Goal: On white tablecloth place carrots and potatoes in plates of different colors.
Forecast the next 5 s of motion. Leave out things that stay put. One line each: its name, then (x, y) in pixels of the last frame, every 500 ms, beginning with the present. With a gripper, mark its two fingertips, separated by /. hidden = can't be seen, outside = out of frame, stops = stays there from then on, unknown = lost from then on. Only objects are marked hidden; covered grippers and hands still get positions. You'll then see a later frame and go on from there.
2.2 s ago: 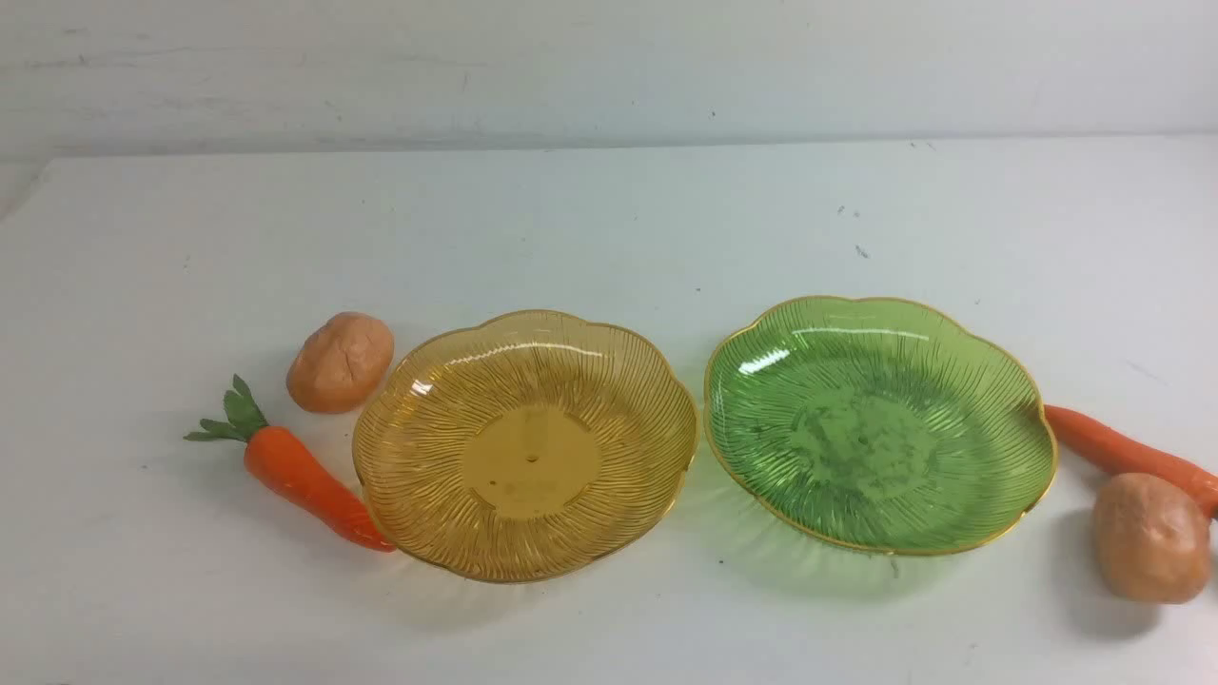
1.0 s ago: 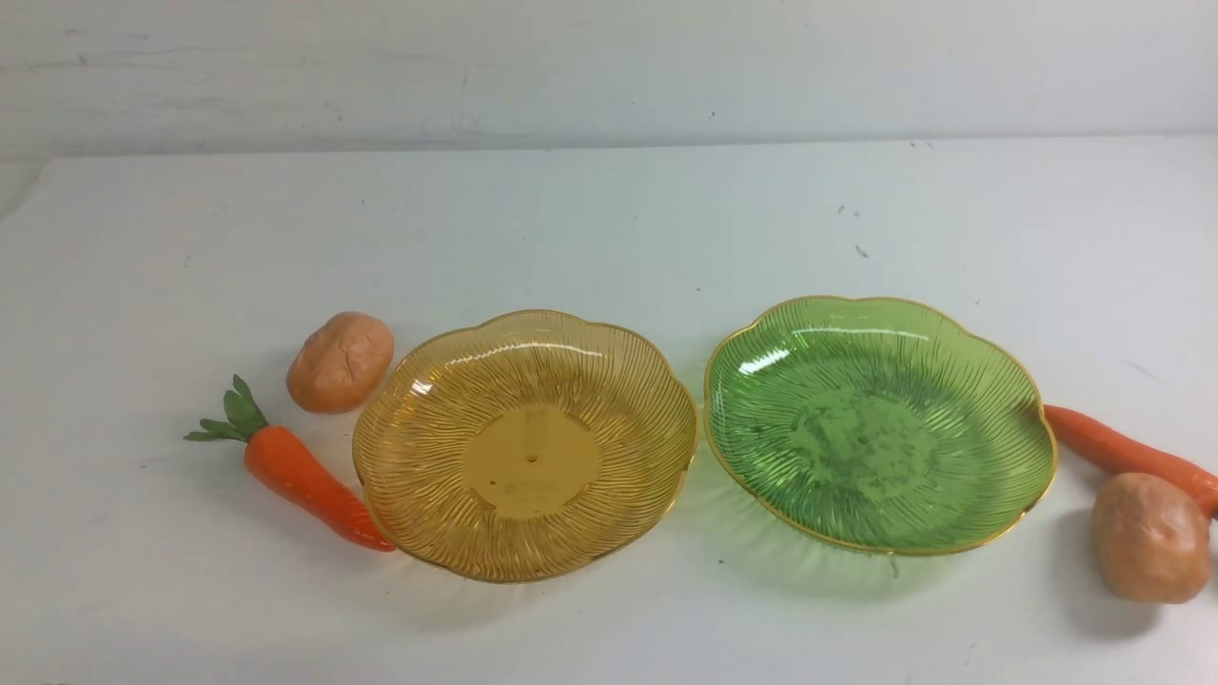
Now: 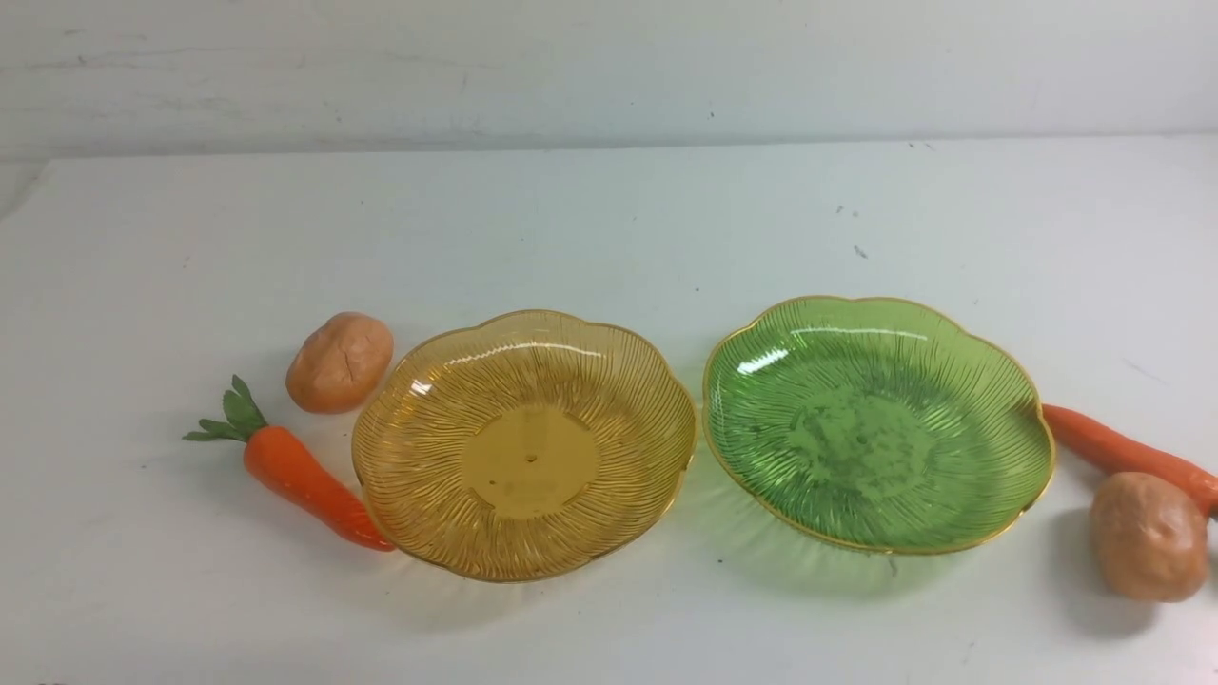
smooth brown potato: (1151, 538) (1151, 538) (1151, 538) (1159, 540) (1077, 486) (996, 431) (944, 407) (925, 410) stops
carrot with large leaves: (1153, 474) (1153, 474) (1153, 474) (1153, 474) (1153, 474) (1153, 474) (1153, 474) (1153, 474) (1153, 474) (1188, 381) (976, 400)
robot's right gripper: outside outside (1117, 518)/outside (1116, 549)/(1216, 560) (1038, 338)/(1130, 351) (904, 422)/(984, 424) (973, 373)/(1051, 358) (1179, 442)/outside (1135, 528)/(1216, 506) outside (650, 352)/(697, 345)

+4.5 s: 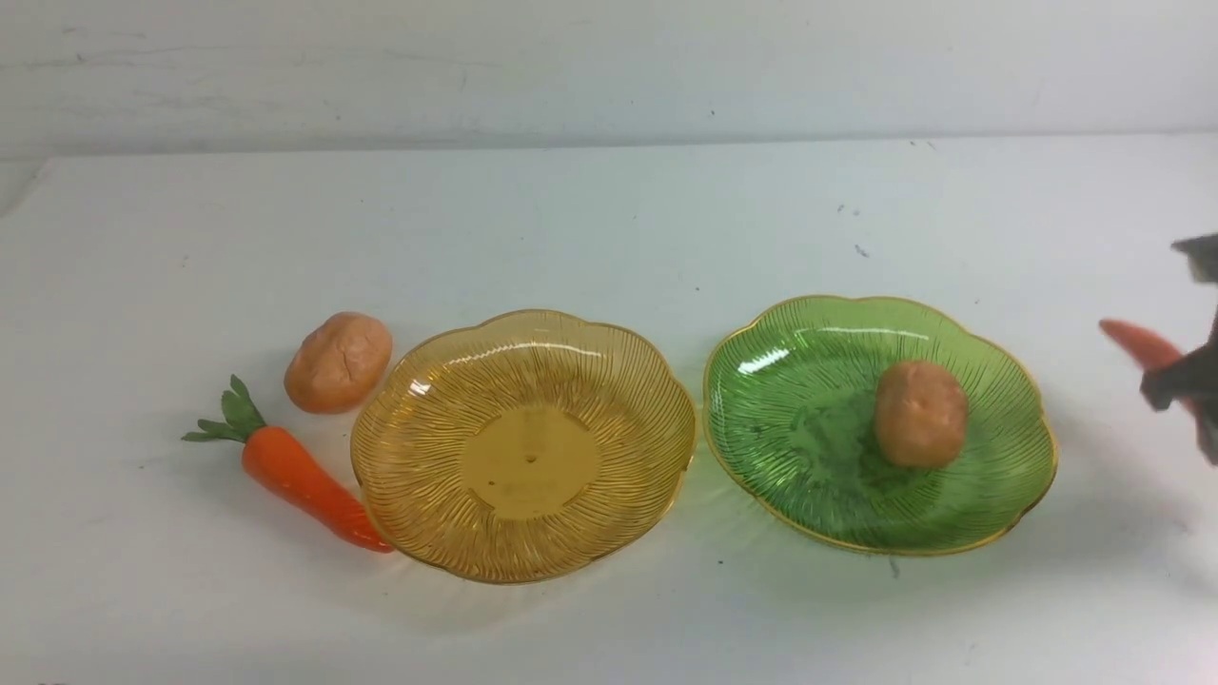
carrot with large leaves: (1188, 381) (976, 400) (764, 419) (552, 438) stops
carrot with small leaves: (295, 472) (295, 472) (295, 472) (295, 472) (295, 472) (295, 472) (279, 463) (240, 440) (326, 443) (413, 447) (464, 449)
robot's left gripper: outside outside outside (101, 638)/(101, 638) (122, 593)/(122, 593) (246, 516)/(252, 514) (233, 484)/(300, 446) (238, 463)/(273, 448) (443, 362)/(496, 347) (290, 271)/(301, 270) (285, 309)/(336, 309)
robot's right gripper: outside (650, 352)/(697, 345) (602, 336)/(673, 317) (1053, 335)/(1054, 335) outside outside outside outside outside outside outside

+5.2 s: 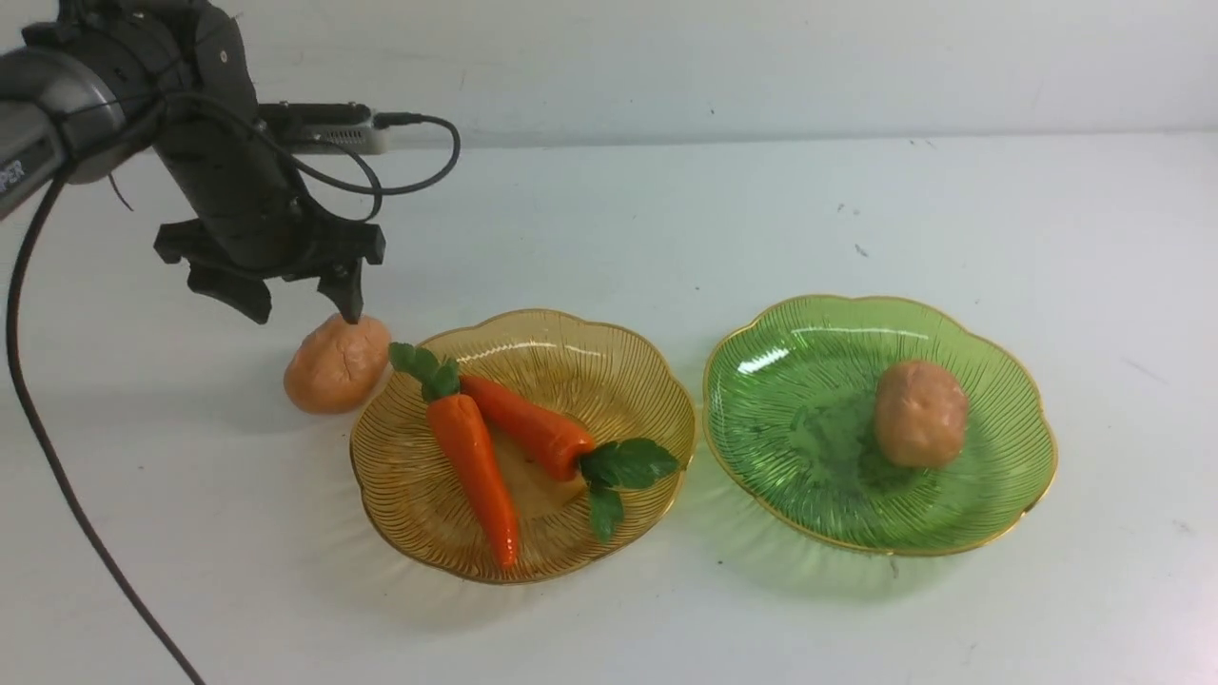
wrinkled brown potato: (341, 362) (327, 367) (304, 200) (507, 277) (710, 355) (823, 403) (800, 407) (777, 410) stops
robot's left gripper: (280, 319)/(366, 320) (298, 374)/(354, 378) (399, 185)/(453, 182) (746, 330)/(809, 337) (776, 339)/(868, 349) (791, 254)/(791, 254) (725, 61)/(725, 61) (706, 42)/(706, 42) (180, 241)/(181, 242) (179, 569)/(180, 570) (202, 592)/(202, 592)

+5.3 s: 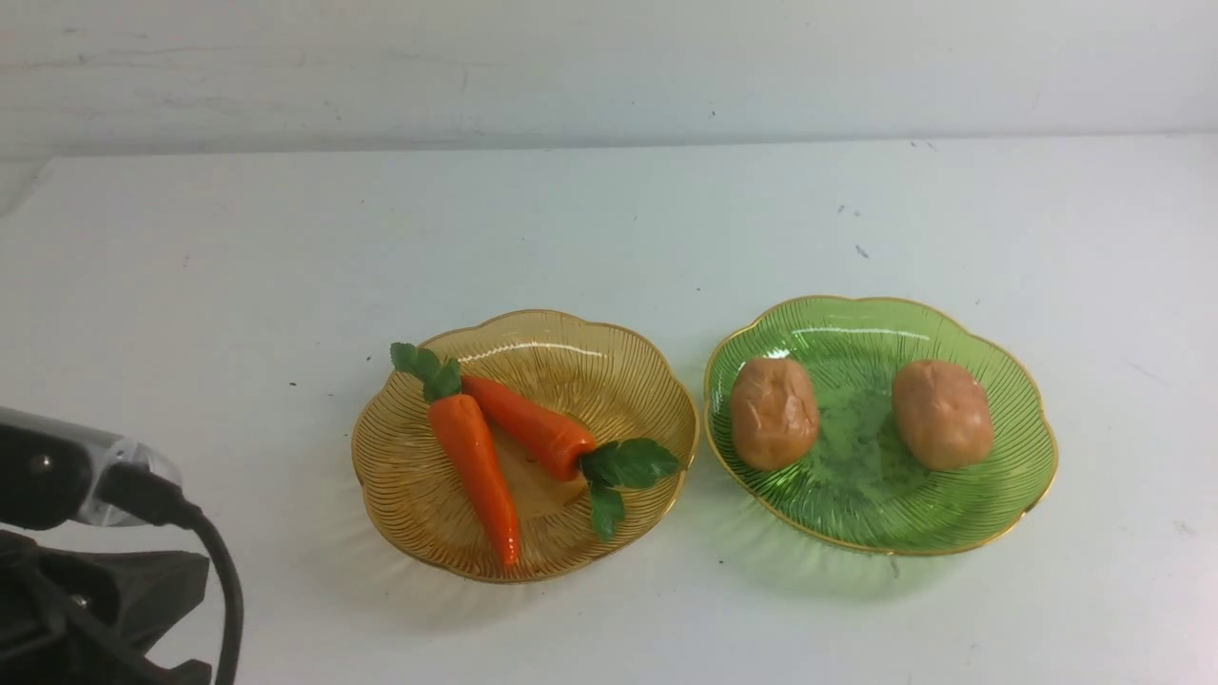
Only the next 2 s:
robot's left gripper: (176, 591)/(176, 591) outside outside stops

